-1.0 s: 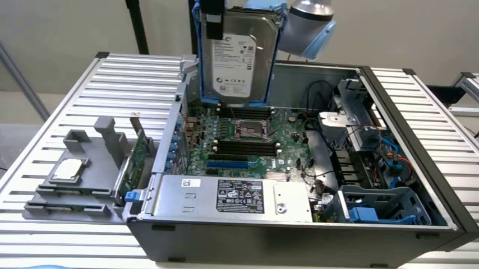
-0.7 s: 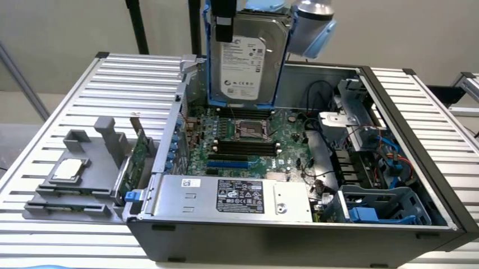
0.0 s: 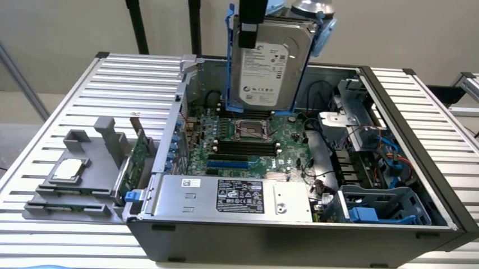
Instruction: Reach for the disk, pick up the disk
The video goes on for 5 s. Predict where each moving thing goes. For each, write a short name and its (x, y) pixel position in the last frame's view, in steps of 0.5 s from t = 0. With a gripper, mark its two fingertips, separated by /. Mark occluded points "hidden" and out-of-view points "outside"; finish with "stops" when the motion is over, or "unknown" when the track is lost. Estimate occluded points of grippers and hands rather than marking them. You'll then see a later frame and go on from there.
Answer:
hard disk in blue caddy: (269, 65) (284, 69) (301, 74) (316, 79) (332, 84) (349, 90) (365, 95) (382, 102) (397, 108) (412, 114) (424, 120)
black robot gripper: (247, 48)/(247, 38) (263, 53)/(263, 43) (281, 58)/(279, 47) (299, 63)/(296, 52) (316, 69)/(313, 58) (334, 75)/(330, 63) (351, 81)/(347, 69) (370, 88)/(365, 76) (388, 96)/(382, 83) (408, 102)/(401, 89) (424, 108)/(416, 95)

